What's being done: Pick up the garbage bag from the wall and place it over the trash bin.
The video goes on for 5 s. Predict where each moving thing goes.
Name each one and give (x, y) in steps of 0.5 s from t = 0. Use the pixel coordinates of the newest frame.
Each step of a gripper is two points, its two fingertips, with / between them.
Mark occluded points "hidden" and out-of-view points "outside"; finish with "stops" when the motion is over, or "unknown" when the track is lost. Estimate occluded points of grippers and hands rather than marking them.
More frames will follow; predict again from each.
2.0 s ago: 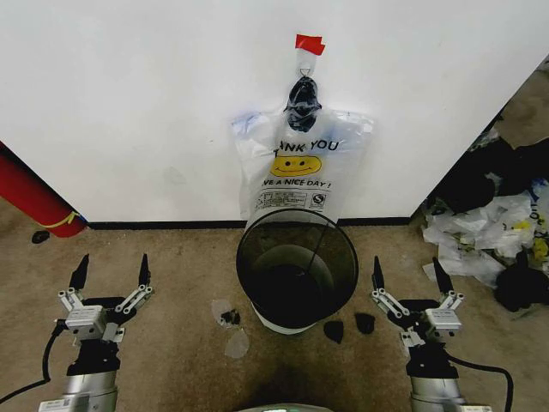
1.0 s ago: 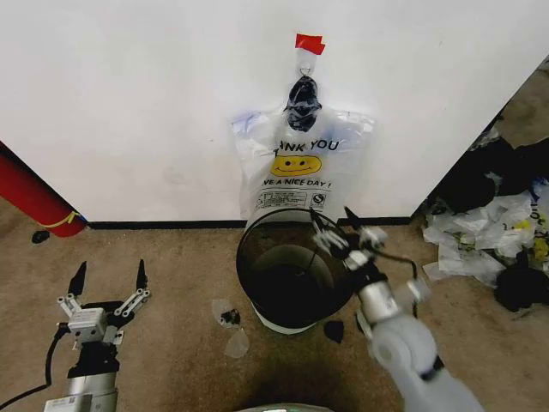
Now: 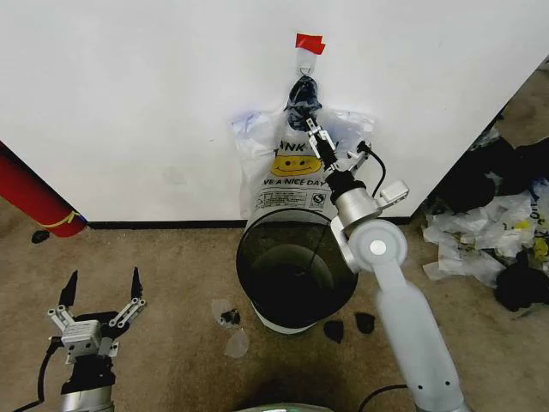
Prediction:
translucent smiley plastic bag with blue handles: (300, 163) (300, 163) (299, 163) (303, 164) (311, 166) (320, 170) (322, 182) (330, 188) (336, 199) stops
robot's left gripper: (75, 273)/(133, 268) (77, 271)/(135, 267) (78, 271)/(136, 267) (79, 272)/(137, 269) (83, 274)/(140, 270) (85, 274)/(141, 271) (87, 272)/(142, 269) (93, 274)/(146, 271) (95, 278)/(148, 274) (91, 285)/(144, 280) (87, 289)/(142, 282)
robot's right gripper: (317, 133)/(307, 111) (306, 125)/(301, 111) (309, 119)/(308, 117) (314, 135)/(314, 135) (338, 186)/(338, 185) (352, 212)/(352, 212) (352, 255)/(352, 255) (356, 280)/(356, 280) (365, 315)/(365, 315) (371, 323)/(370, 323) (362, 332)/(361, 332)

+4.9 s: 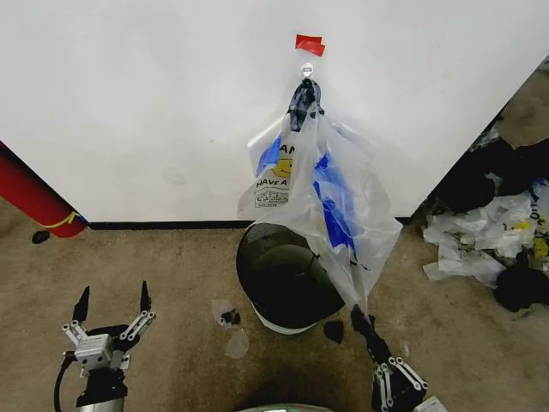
translucent smiley plastic bag with blue handles: (335, 205) (333, 188) (330, 183) stops
robot's left gripper: (87, 288)/(142, 281) (104, 269)/(158, 267) (147, 227)/(196, 233) (196, 190)/(233, 196) (257, 165)/(293, 169) (284, 186)/(322, 190) (314, 193)/(353, 199) (323, 199)/(362, 205) (325, 200)/(359, 203) (340, 200)/(369, 204) (347, 204)/(356, 205)
robot's right gripper: (369, 328)/(369, 328) (375, 275)/(375, 275) (358, 251)/(358, 251) (362, 254)/(362, 254) (365, 256)/(365, 256) (370, 259)/(370, 259) (373, 258)/(373, 258) (377, 257)/(376, 257) stops

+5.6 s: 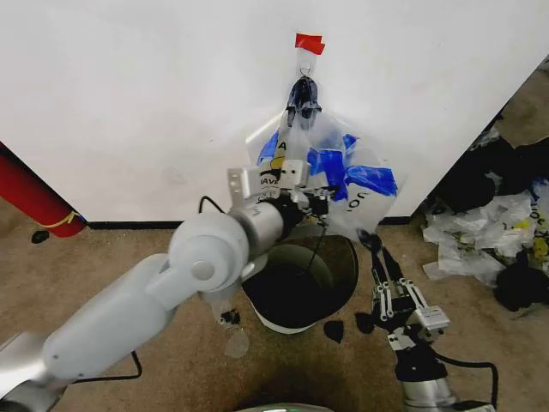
translucent smiley plastic bag with blue handles: (331, 179) (324, 180) (327, 181) (323, 182) (322, 183) (323, 181) (323, 182) (321, 188) (313, 206) (317, 218) (341, 180)
robot's left gripper: (337, 188)/(337, 188) (323, 193)/(323, 193) (344, 200)/(344, 200) (333, 198)/(333, 198) (330, 198)/(330, 198) (332, 198)/(332, 198) (331, 199)/(331, 199) (313, 204)/(313, 204) (290, 247)/(290, 247) (277, 250)/(277, 250) (276, 180)/(276, 180)
robot's right gripper: (384, 252)/(377, 253) (390, 240)/(356, 259) (453, 199)/(398, 223) (434, 179)/(394, 203) (400, 174)/(370, 203) (380, 175)/(363, 191) (373, 184)/(373, 185) (378, 200)/(378, 200) (376, 235)/(376, 235) (374, 239)/(374, 240) (404, 175)/(404, 176)

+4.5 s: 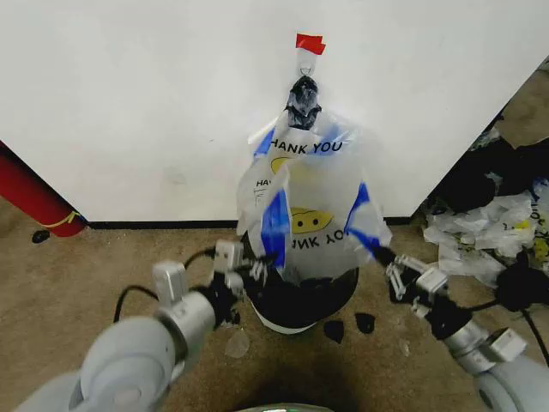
translucent smiley plastic bag with blue handles: (317, 218) (341, 180) (346, 137) (351, 94) (329, 118) (323, 173) (303, 192) (293, 209) (293, 232) (293, 255) (292, 249)
robot's left gripper: (277, 250)/(277, 250) (276, 180)/(276, 180) (261, 75)/(261, 75) outside outside (189, 128)/(189, 128) (189, 124)/(189, 124) (200, 170)/(200, 170) (205, 226)/(205, 226) (202, 247)/(202, 247) (211, 236)/(211, 236)
robot's right gripper: (374, 239)/(374, 240) (404, 175)/(404, 176) (479, 114)/(479, 114) outside (489, 66)/(489, 66) (438, 129)/(438, 129) (407, 173)/(407, 173) (369, 210)/(369, 210) (367, 241)/(367, 241) (377, 280)/(377, 280) (371, 263)/(370, 262)

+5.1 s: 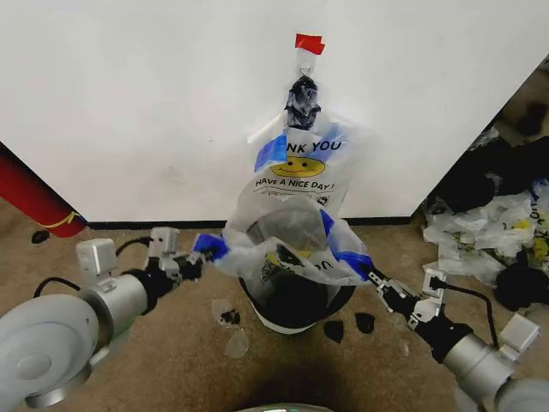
translucent smiley plastic bag with blue handles: (292, 248) (287, 254) (287, 265) (287, 276) (287, 286) (287, 294) (292, 301) stops
robot's left gripper: (219, 252)/(219, 252) (223, 275)/(223, 275) (212, 291)/(212, 291) (212, 302)/(212, 302) (206, 324)/(206, 324) (212, 337)/(213, 337) (218, 338)/(218, 338) (226, 341)/(226, 341) (228, 340)/(230, 340) (206, 324)/(226, 329) (189, 309)/(225, 316)
robot's right gripper: (362, 263)/(362, 263) (345, 276)/(345, 276) (366, 290)/(366, 290) (353, 300)/(353, 301) (360, 321)/(360, 321) (359, 318)/(359, 318) (365, 317)/(365, 317) (369, 322)/(369, 322) (372, 320)/(372, 320) (388, 322)/(383, 334) (419, 308)/(405, 331)

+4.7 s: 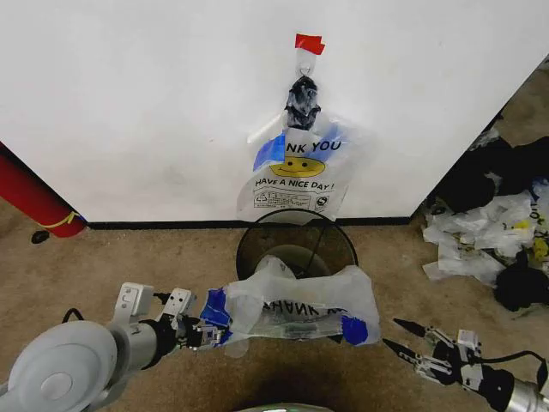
translucent smiley plastic bag with blue handles: (293, 306) (292, 306) (289, 306) (289, 306) (289, 306) (289, 306) (289, 306) (289, 306) (294, 306) (300, 303) (299, 296)
black mesh trash bin: (297, 271) (297, 271) (297, 271) (297, 271) (297, 271) (297, 271) (297, 271) (297, 271) (301, 271) (303, 266) (293, 258)
robot's left gripper: (201, 320)/(228, 327) (185, 303)/(221, 309) (154, 266)/(193, 265) (197, 224)/(232, 230) (234, 231)/(264, 246) (252, 214)/(278, 226) (260, 211)/(285, 223) (267, 218)/(283, 226) (273, 221)/(276, 223) (278, 221)/(279, 221) (248, 216)/(249, 216)
robot's right gripper: (396, 323)/(388, 340) (426, 305)/(412, 327) (428, 299)/(414, 321) (450, 260)/(414, 269) (483, 231)/(430, 240) (500, 237)/(445, 240) (505, 234)/(448, 238) (505, 237)/(448, 240) (500, 240)/(445, 244) (497, 241)/(443, 245) (491, 240)/(438, 244)

